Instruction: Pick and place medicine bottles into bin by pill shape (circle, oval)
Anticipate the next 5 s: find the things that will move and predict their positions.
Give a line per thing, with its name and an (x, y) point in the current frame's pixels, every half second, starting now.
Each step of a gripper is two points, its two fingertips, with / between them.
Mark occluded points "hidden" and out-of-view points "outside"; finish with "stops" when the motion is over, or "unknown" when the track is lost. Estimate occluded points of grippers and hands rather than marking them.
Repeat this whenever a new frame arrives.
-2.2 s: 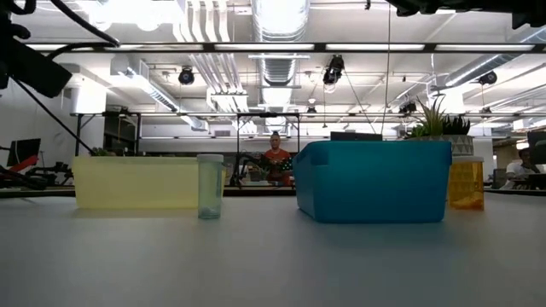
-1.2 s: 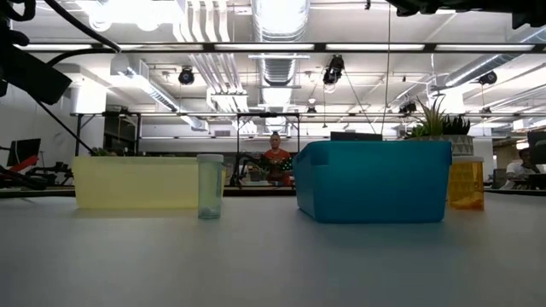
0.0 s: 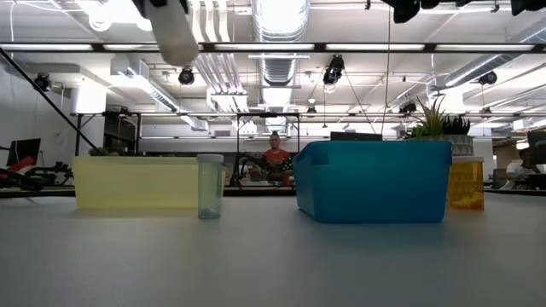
white medicine bottle: (172, 29) (243, 37) (305, 13) (310, 34) (317, 31) (322, 31) (331, 35) hidden hidden hidden hidden
robot's left gripper: (172, 29)/(165, 11) (251, 31)/(242, 27) (294, 10)/(286, 10) (296, 28)/(289, 30) (302, 24)/(296, 27) (305, 20)/(299, 23) (293, 4)/(282, 8) outside outside (269, 1)/(262, 1) (274, 9)/(272, 5)
robot's right gripper: outside (374, 4)/(368, 17) (366, 24)/(359, 47) (340, 23)/(331, 54) (327, 33)/(318, 58) (324, 44)/(320, 57) (338, 46)/(333, 58) outside outside outside outside

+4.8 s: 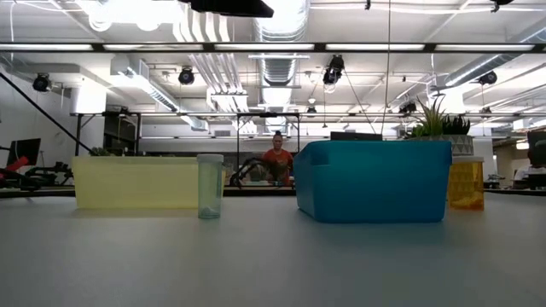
white medicine bottle: hidden hidden (333, 0) (333, 0) (334, 0) (334, 0) (336, 0) (334, 31) (332, 43) (331, 44) (334, 49)
robot's left gripper: (269, 13)/(264, 11) outside outside outside outside outside outside (328, 31)/(334, 27) (326, 42)/(332, 39) stops
robot's right gripper: outside outside outside/(319, 0) outside/(319, 4) outside/(319, 4) outside/(319, 5) outside/(320, 13) (356, 9)/(350, 32) (340, 14)/(335, 33) (329, 25)/(326, 37) (331, 31)/(330, 41)

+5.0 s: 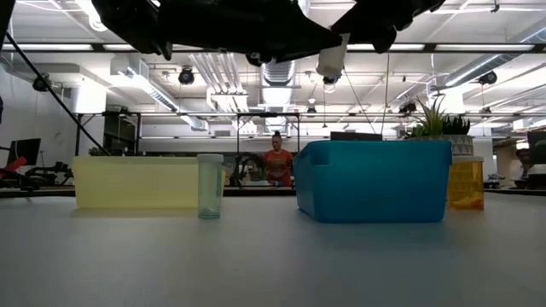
white medicine bottle: (334, 49) (336, 82) (331, 130) hidden hidden hidden hidden hidden hidden hidden hidden
robot's left gripper: (323, 45)/(334, 40) (285, 32)/(291, 27) (258, 15)/(262, 7) (258, 14)/(262, 6) (258, 13)/(262, 4) (258, 13)/(262, 4) (258, 14)/(262, 6) stops
robot's right gripper: (331, 31)/(330, 41) (339, 58)/(338, 67) (322, 115)/(322, 119) (313, 149)/(314, 150) (312, 153)/(313, 154) (312, 154)/(314, 154) (320, 108)/(321, 114) (381, 75)/(391, 94) (449, 113)/(475, 124) (451, 144)/(476, 146) (460, 172)/(481, 166)

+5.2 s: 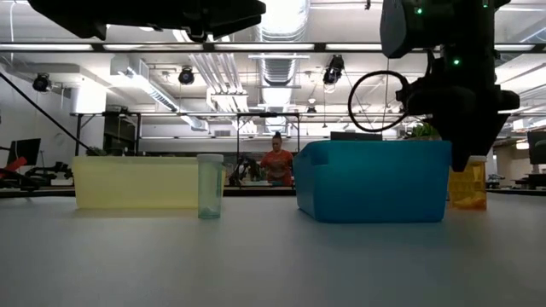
amber medicine bottle: (467, 182) (467, 180) (456, 148) (422, 100) (390, 87) (375, 99) (367, 112) hidden hidden hidden hidden
robot's right gripper: (460, 175)/(478, 170) (461, 170)/(475, 167) (449, 136)/(464, 136) (417, 82)/(430, 90) (384, 69)/(394, 80) (370, 81)/(377, 90) (364, 96)/(369, 105) (373, 130)/(375, 135) (390, 161)/(390, 162) (391, 161)/(392, 163) (377, 105)/(377, 111)

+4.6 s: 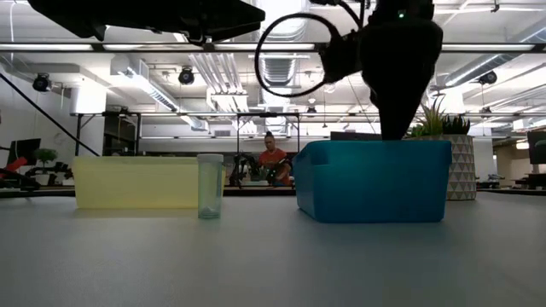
clear greenish medicine bottle: (210, 187) (210, 187) (210, 187) (210, 187) (210, 187) (210, 187) (210, 187) (210, 187) (204, 168) (184, 123) (160, 112)
robot's left gripper: (257, 24)/(261, 17) (257, 26)/(261, 17) (243, 74)/(237, 62) (232, 114)/(220, 106) (226, 129)/(216, 118) (229, 140)/(217, 136) (215, 178)/(200, 181) (218, 166)/(208, 167) (214, 155)/(209, 155) (194, 92)/(190, 89) (150, 118)/(152, 117)
robot's right gripper: (389, 154)/(391, 157) (376, 95)/(376, 100) (341, 16)/(340, 27) outside outside outside outside/(371, 3) stops

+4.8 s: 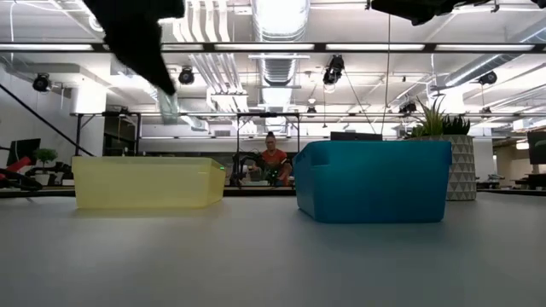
clear greenish medicine bottle: (167, 98) (148, 134) (129, 169) (126, 180) hidden hidden hidden hidden hidden hidden hidden
robot's left gripper: (170, 95)/(170, 93) (135, 142)/(140, 142) (128, 158)/(134, 158) (127, 167)/(134, 168) (122, 161)/(130, 163) (142, 131)/(149, 131) (212, 73)/(210, 69) (237, 35)/(233, 36) (217, 36)/(211, 39) (195, 28)/(190, 29) (190, 28)/(186, 28)
robot's right gripper: outside/(371, 4) outside/(371, 4) outside/(371, 4) outside/(371, 4) outside/(371, 4) outside/(371, 4) outside/(370, 2) outside/(361, 17) (327, 12)/(335, 33) (302, 55)/(317, 68) (300, 112)/(319, 117)

